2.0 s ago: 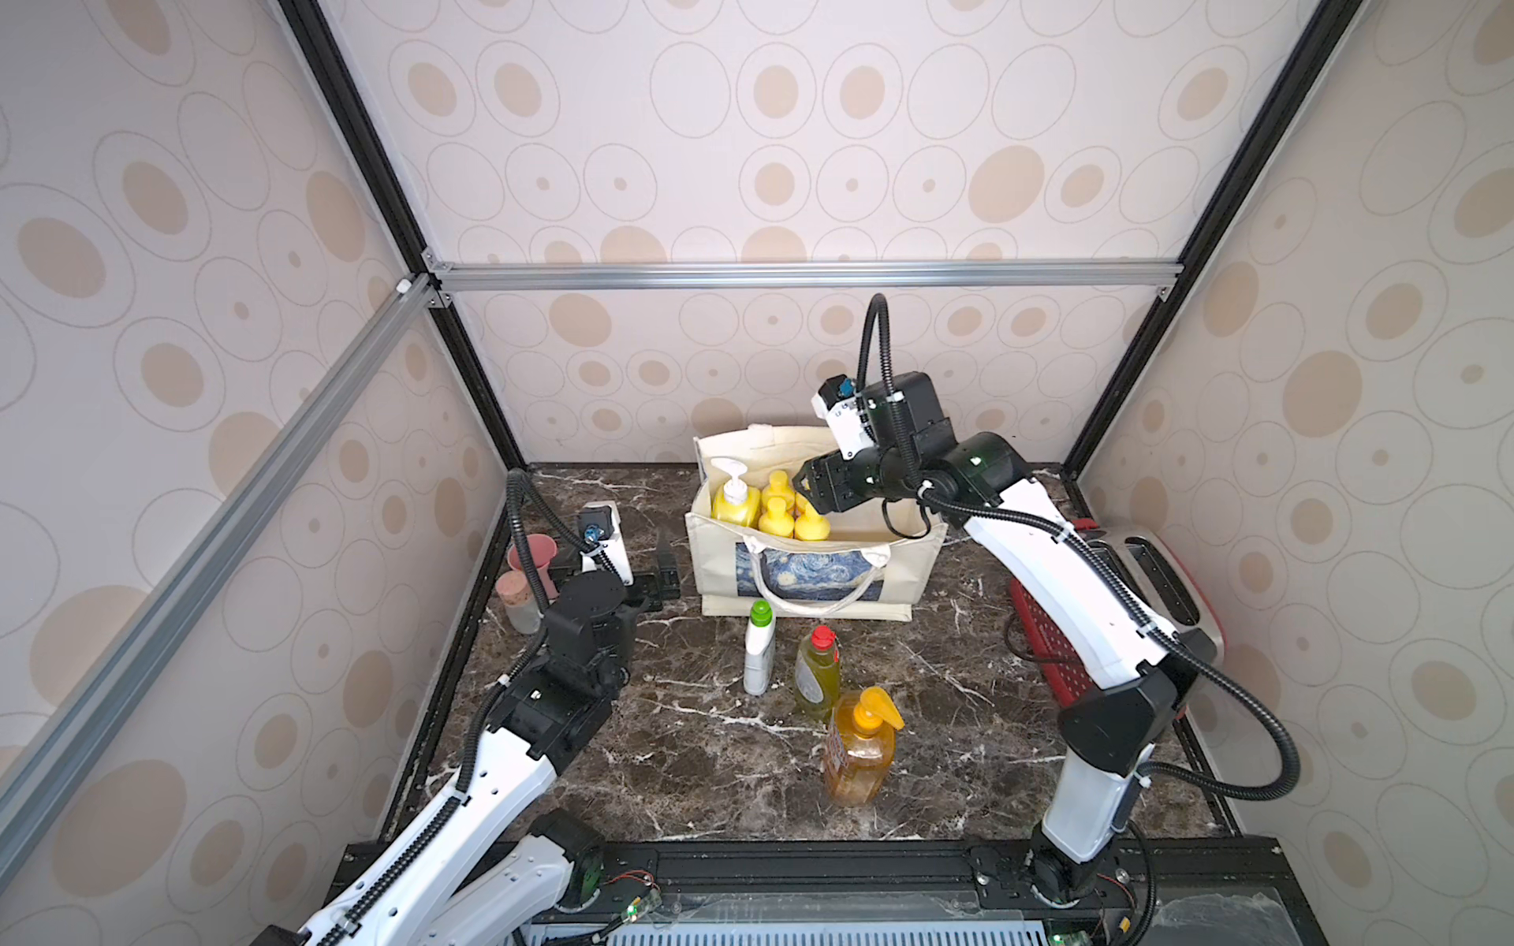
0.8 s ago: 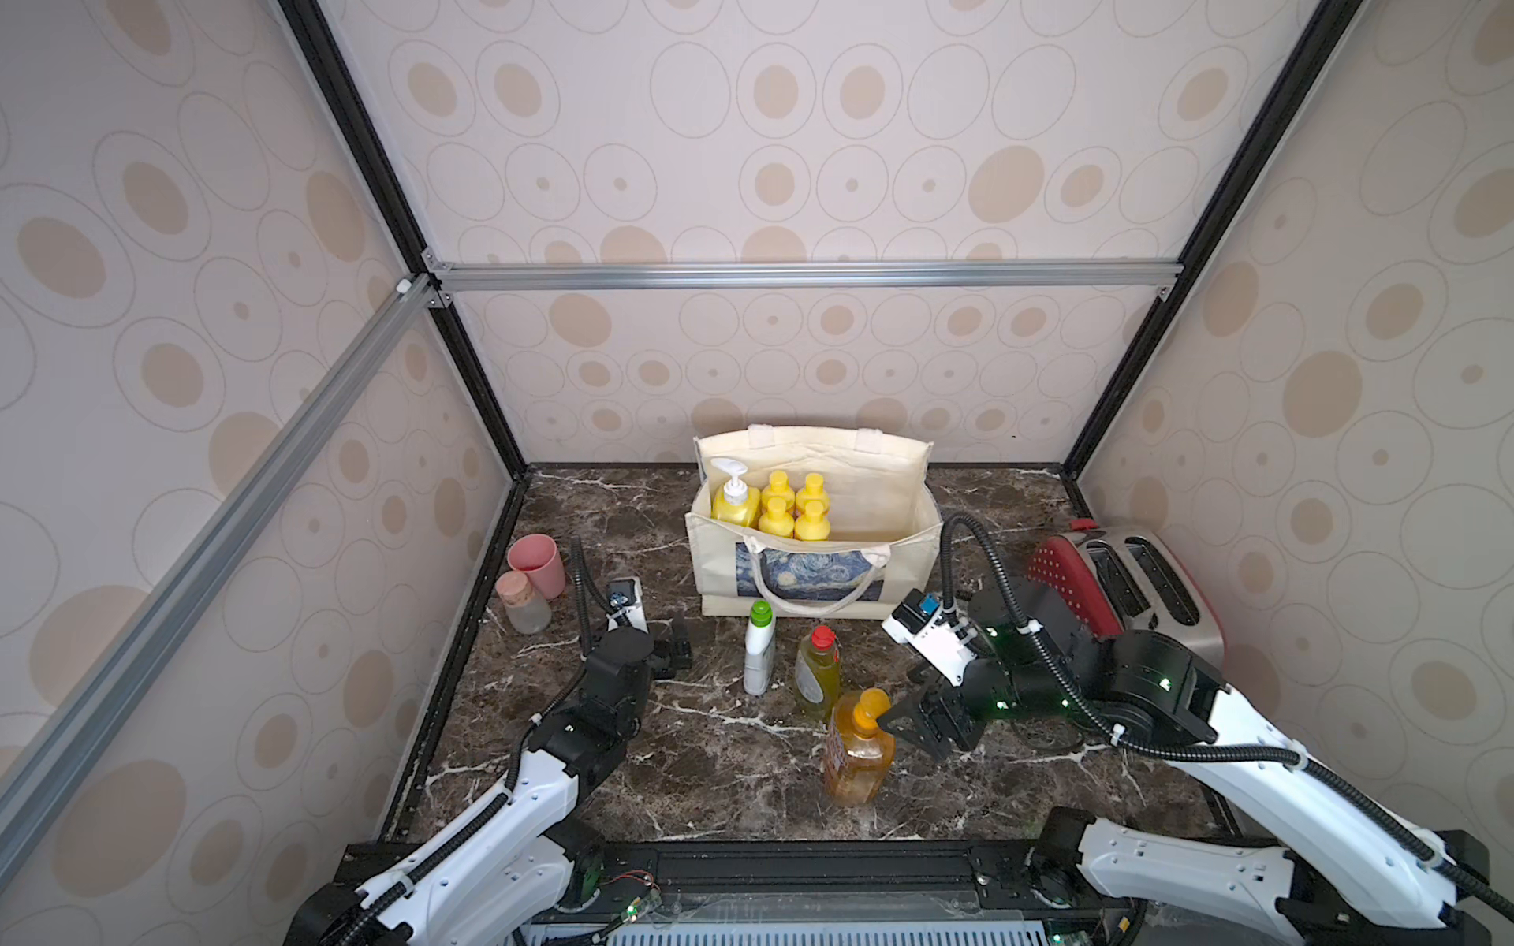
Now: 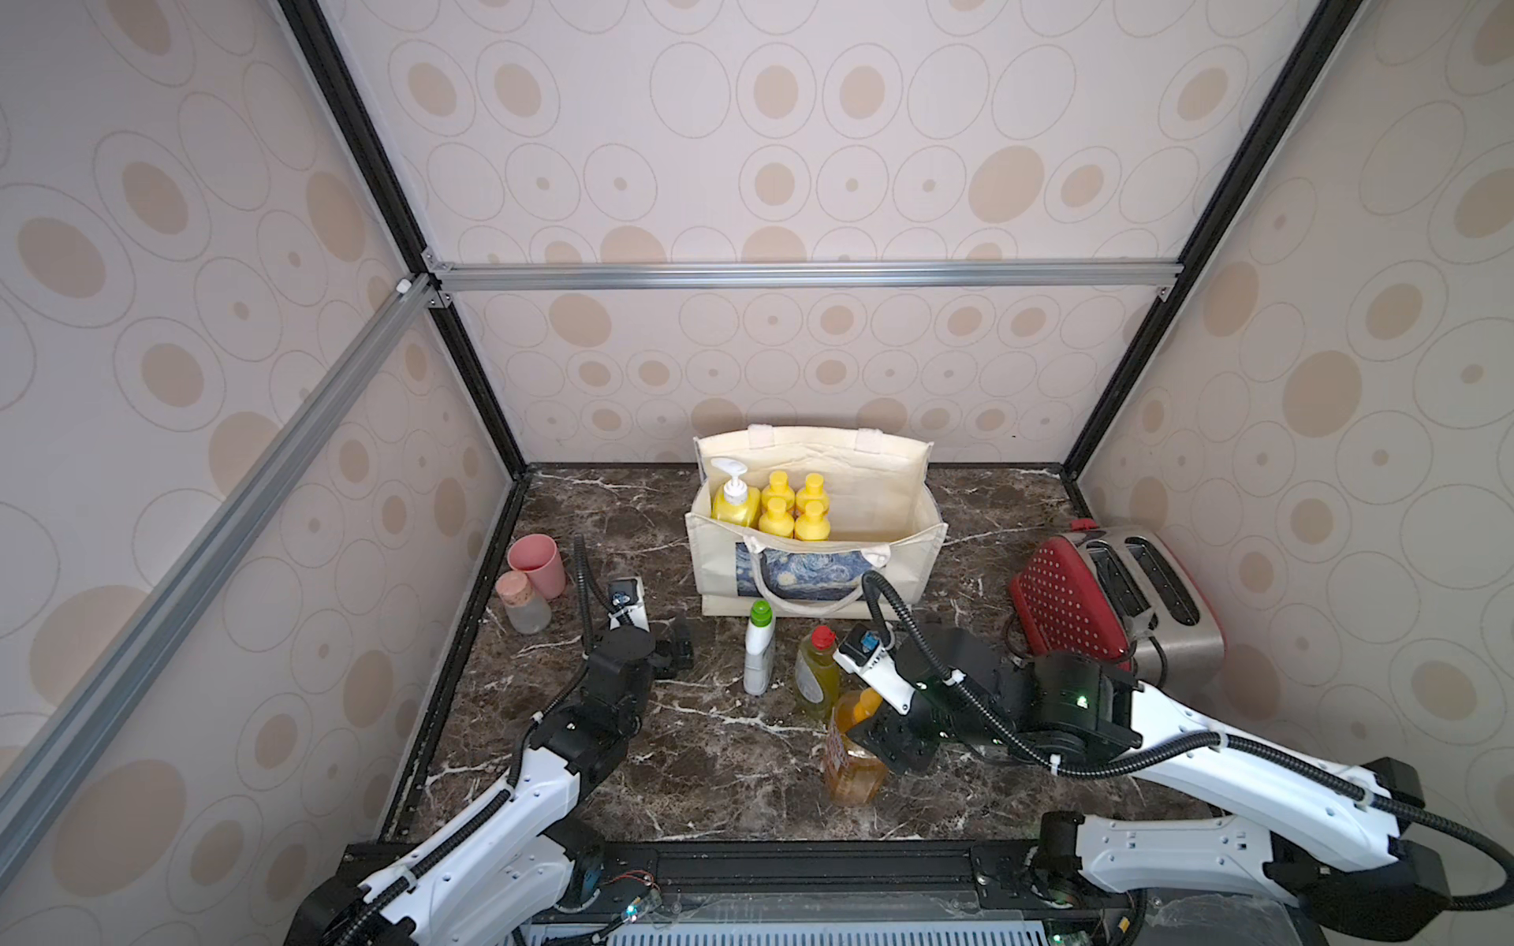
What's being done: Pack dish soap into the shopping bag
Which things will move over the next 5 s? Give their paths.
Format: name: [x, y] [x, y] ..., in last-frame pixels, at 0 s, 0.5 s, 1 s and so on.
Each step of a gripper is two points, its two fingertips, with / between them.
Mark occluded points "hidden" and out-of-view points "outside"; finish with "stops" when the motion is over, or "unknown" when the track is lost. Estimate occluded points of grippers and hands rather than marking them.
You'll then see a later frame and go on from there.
orange pump soap bottle: [861, 747] [861, 747] [863, 745] [866, 743] [867, 686] [868, 625] [865, 534] [873, 475] [870, 449] [869, 457] [875, 467]
robot's right gripper: [852, 733]/[881, 686] [855, 723]/[877, 689] [857, 724]/[872, 700] [863, 722]/[878, 698] [873, 676]/[888, 650] [872, 602]/[890, 574] [867, 502]/[889, 480] [884, 409]/[907, 398] [874, 393]/[894, 384] [871, 406]/[890, 394] [869, 417]/[888, 404]

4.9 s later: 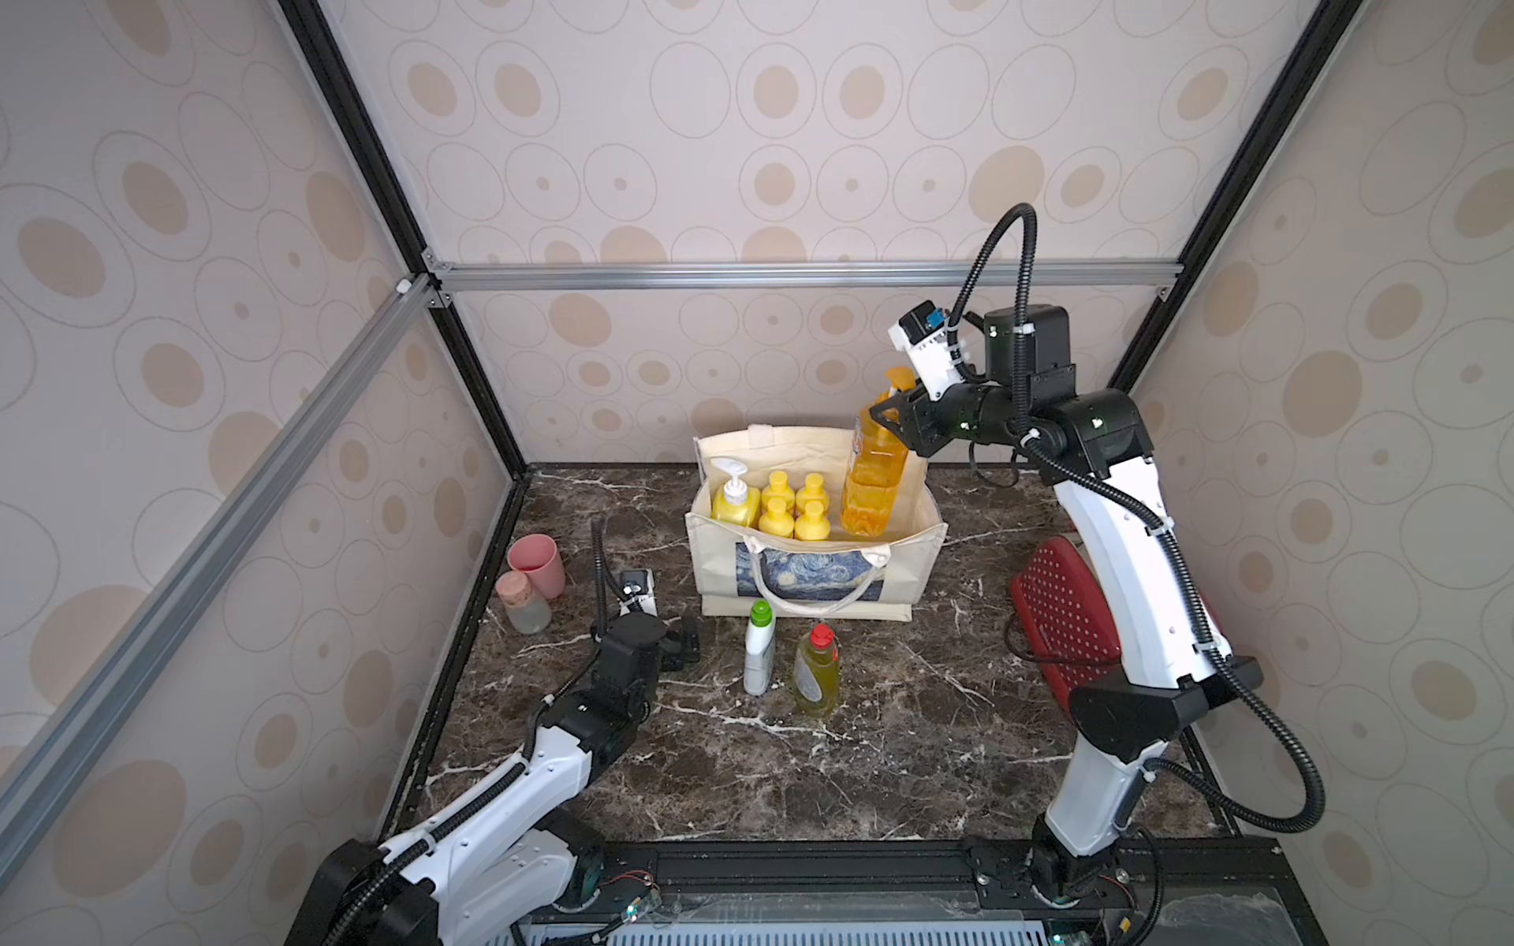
orange pump soap bottle: [878, 461] [862, 491] [857, 516] [855, 528] stops
robot's left gripper: [625, 613]/[687, 609] [625, 613]/[687, 609] [625, 613]/[687, 609] [625, 613]/[687, 609] [625, 613]/[687, 609] [625, 612]/[687, 609] [636, 575]/[700, 574] [653, 483]/[721, 485] [685, 494]/[722, 498] [674, 504]/[735, 511] [677, 558]/[738, 573]
robot's right gripper: [874, 410]/[894, 397] [853, 454]/[871, 443] [849, 487]/[865, 477] [846, 491]/[863, 481] [844, 500]/[860, 490] [828, 461]/[863, 441] [923, 478]/[973, 462] [909, 514]/[941, 507] [930, 499]/[933, 498] [936, 509]/[960, 504] [913, 550]/[942, 537]

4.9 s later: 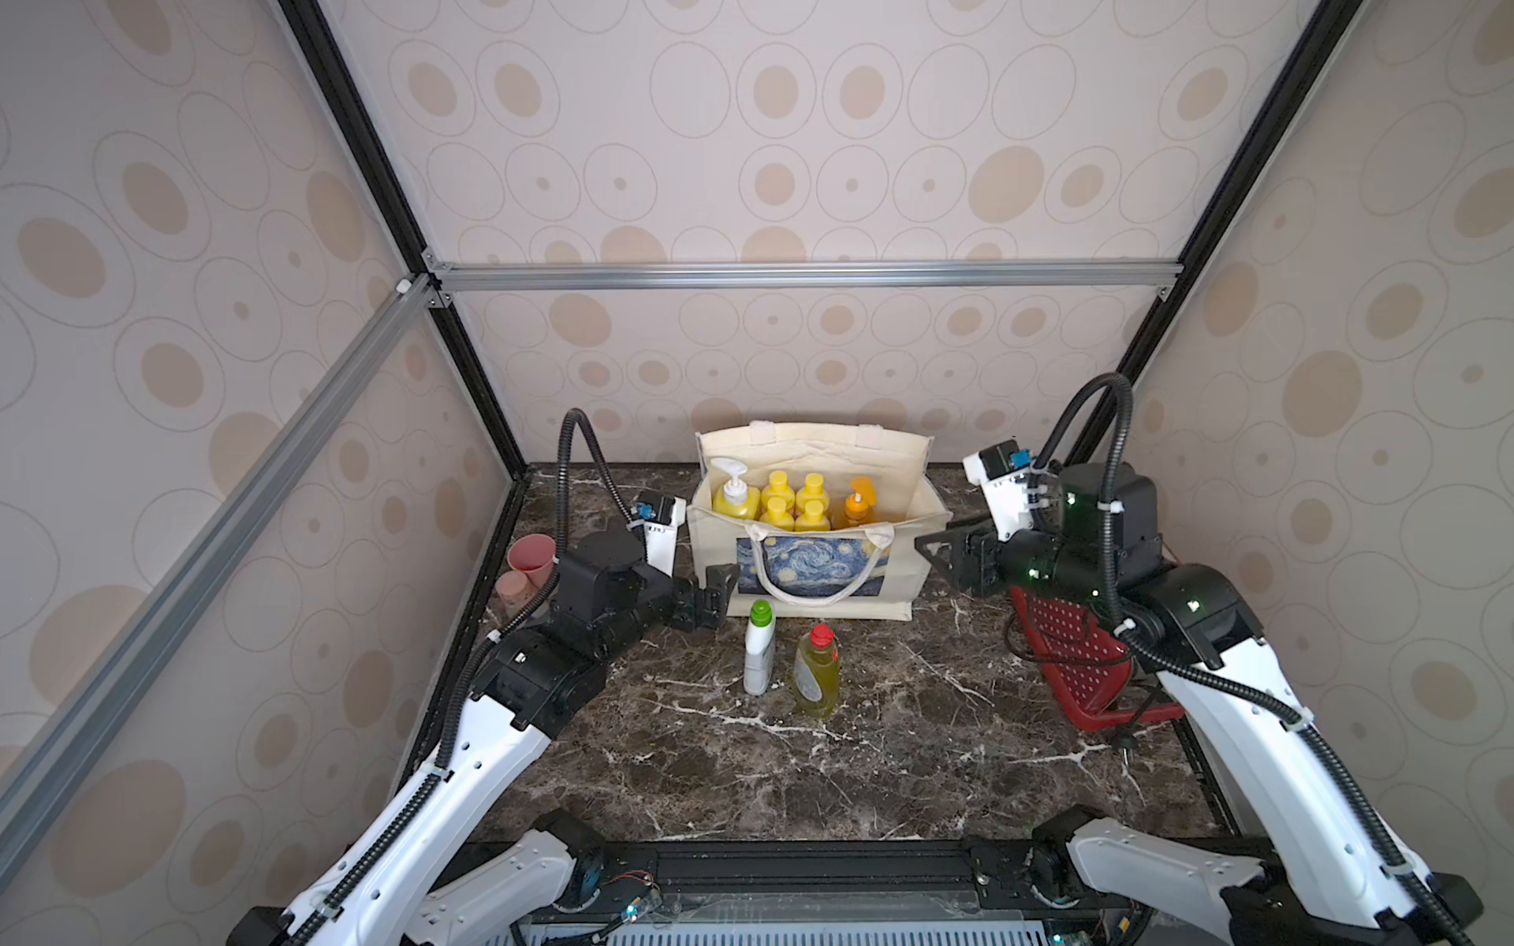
robot's left gripper: [672, 552]/[735, 567] [706, 604]/[760, 621] [674, 614]/[734, 625] [644, 643]/[708, 649] stops
robot's right gripper: [918, 537]/[949, 525] [913, 666]/[944, 650] [883, 663]/[914, 644] [834, 659]/[867, 634] [821, 656]/[855, 630] [807, 651]/[841, 626] [807, 650]/[838, 628] [807, 646]/[831, 629] [805, 640]/[823, 627] [809, 642]/[826, 630] [828, 651]/[845, 637]

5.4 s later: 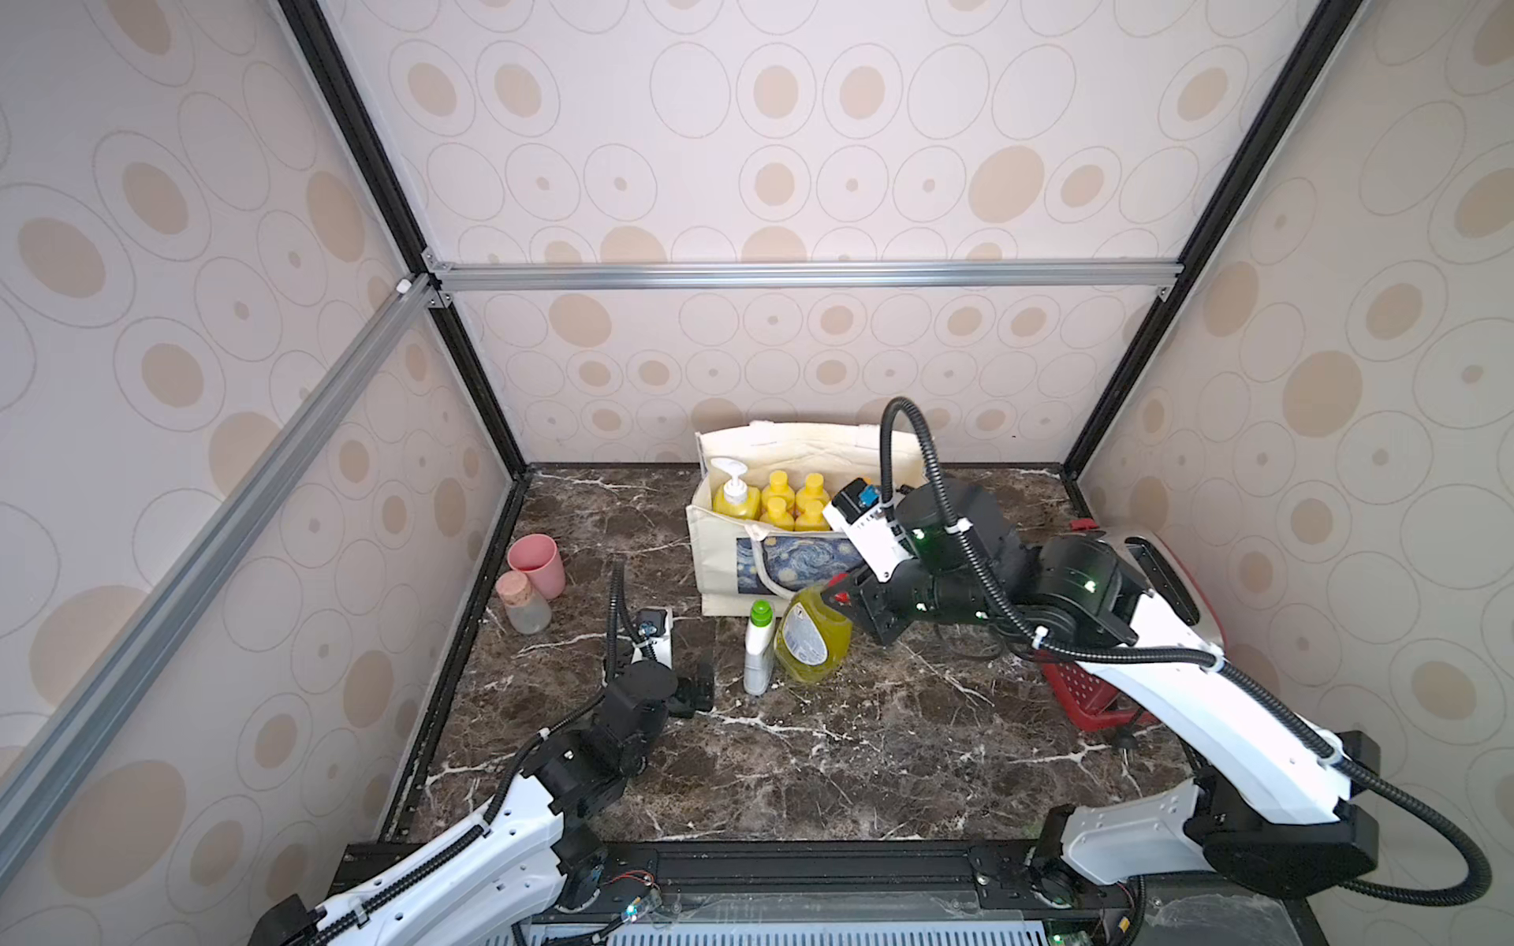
yellow soap bottle with red cap: [818, 629] [837, 527] [880, 472] [902, 475] [902, 517] hidden hidden hidden hidden [892, 551] [892, 551]
robot's right gripper: [827, 596]/[844, 582] [859, 484]/[877, 471] [904, 404]/[927, 397] [901, 412]/[923, 404] [896, 470]/[917, 464] [896, 487]/[916, 484] [895, 495]/[915, 492] [885, 486]/[919, 482] [876, 475]/[910, 469] [816, 652]/[845, 624] [791, 641]/[823, 615]

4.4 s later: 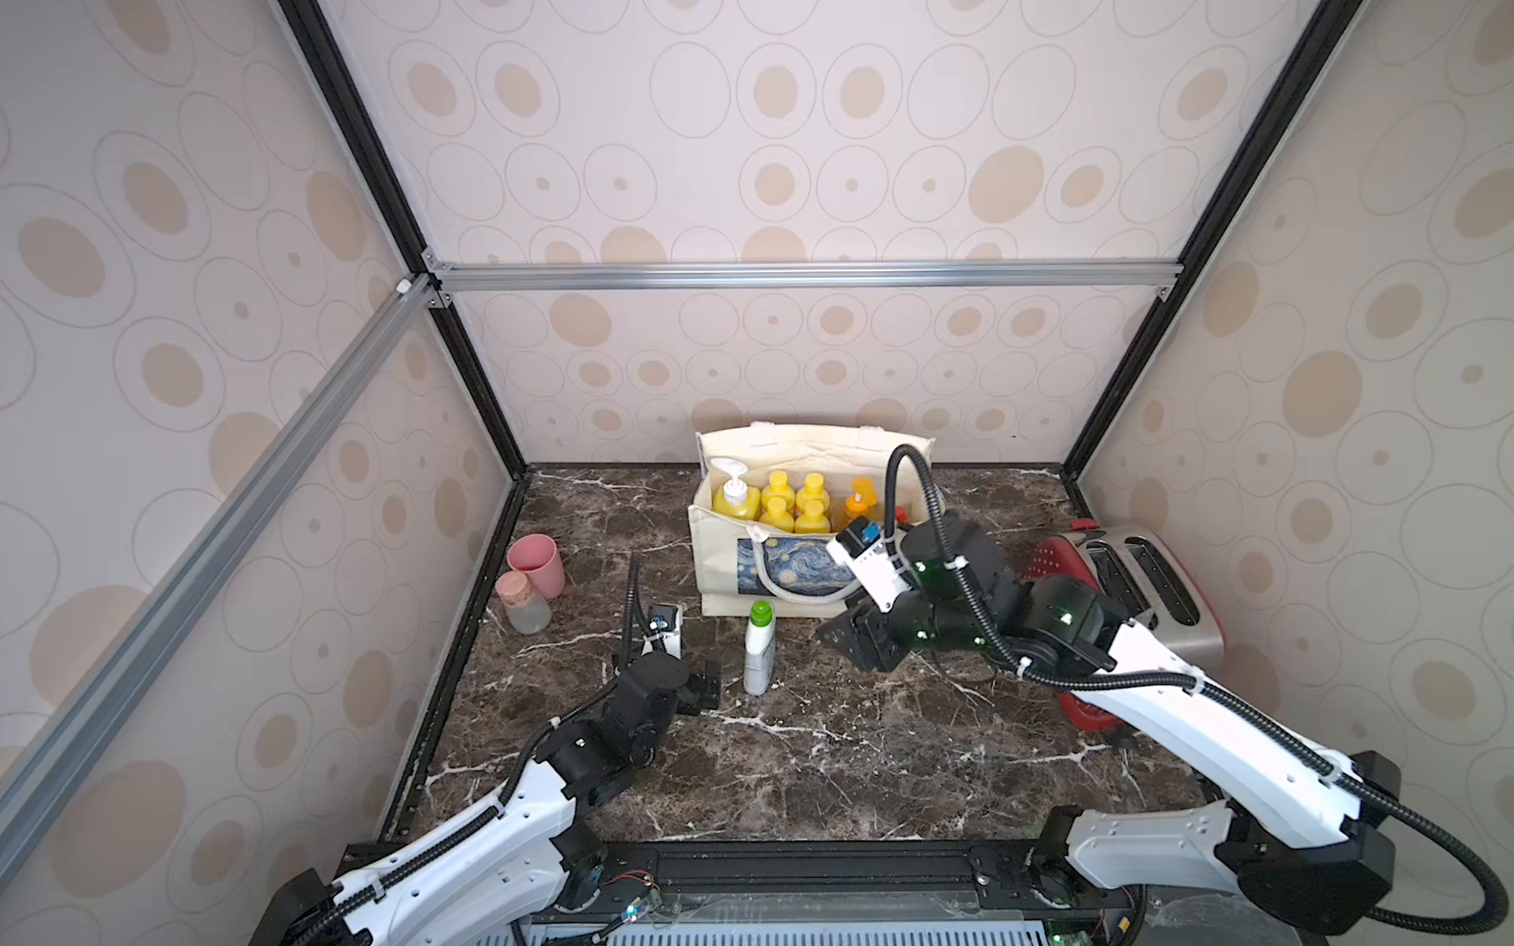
white bottle with green cap: [759, 648] [759, 648] [759, 648] [759, 648] [759, 648] [763, 653] [770, 663] [801, 602] [850, 532] [881, 508] [896, 503]
robot's left gripper: [652, 643]/[715, 651] [650, 638]/[712, 644] [651, 641]/[714, 649] [704, 612]/[763, 627] [745, 610]/[786, 624] [760, 604]/[775, 610] [761, 615]/[777, 622] [783, 541]/[800, 549] [859, 467]/[876, 475] [889, 418]/[907, 424] [897, 416]/[915, 420]
robot's right gripper: [821, 627]/[850, 600] [808, 641]/[840, 614] [759, 646]/[794, 620] [825, 596]/[869, 571] [950, 558]/[998, 553] [944, 560]/[989, 556] [934, 501]/[975, 497] [935, 558]/[944, 558] [933, 556]/[939, 556] [935, 539]/[939, 539] [933, 529]/[947, 528]

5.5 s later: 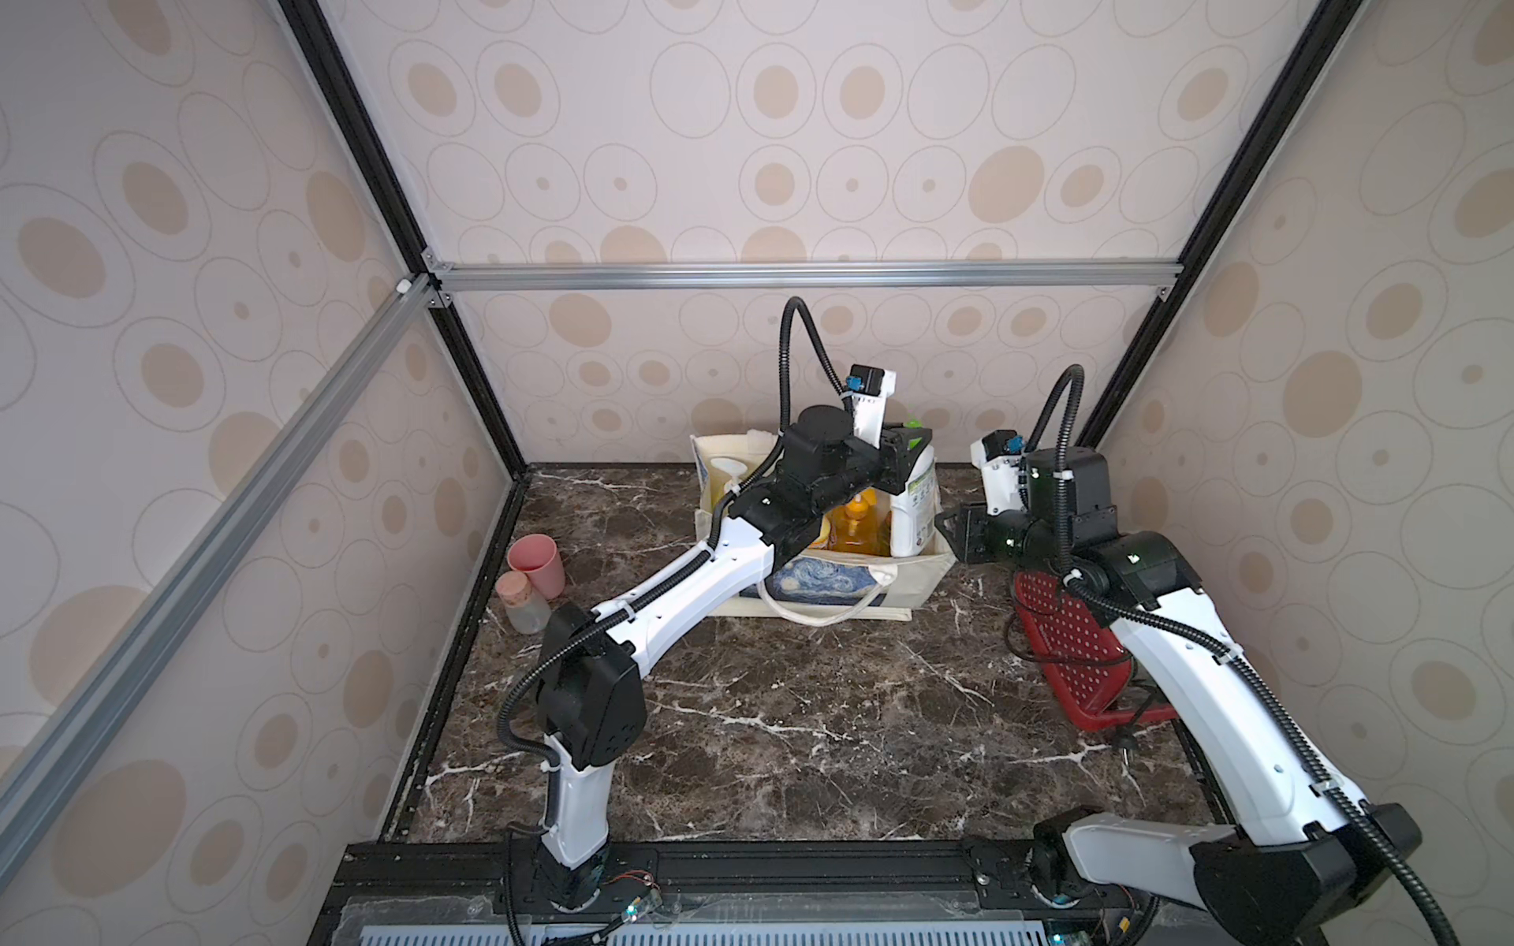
white bottle with green cap: [911, 497] [913, 512] [911, 519] [910, 538] [906, 556] [904, 555] [901, 549] [897, 543] [889, 561] hidden hidden
robot's left gripper: [913, 427]/[930, 431] [922, 446]/[937, 453] [923, 452]/[938, 459] [927, 482]/[940, 491] [920, 499]/[933, 508] [918, 496]/[931, 506] [916, 495]/[929, 504] [907, 494]/[920, 505] [904, 510]/[921, 526] [887, 489]/[932, 530] [623, 482]/[702, 492]
robot's right gripper: [937, 520]/[955, 518] [939, 545]/[964, 544] [942, 543]/[944, 543] [942, 507]/[945, 507] [933, 529]/[950, 528] [907, 572]/[937, 572] [913, 571]/[916, 571] [925, 533]/[929, 533] [924, 527]/[927, 528] [933, 522]/[936, 523] [958, 481]/[1016, 483]

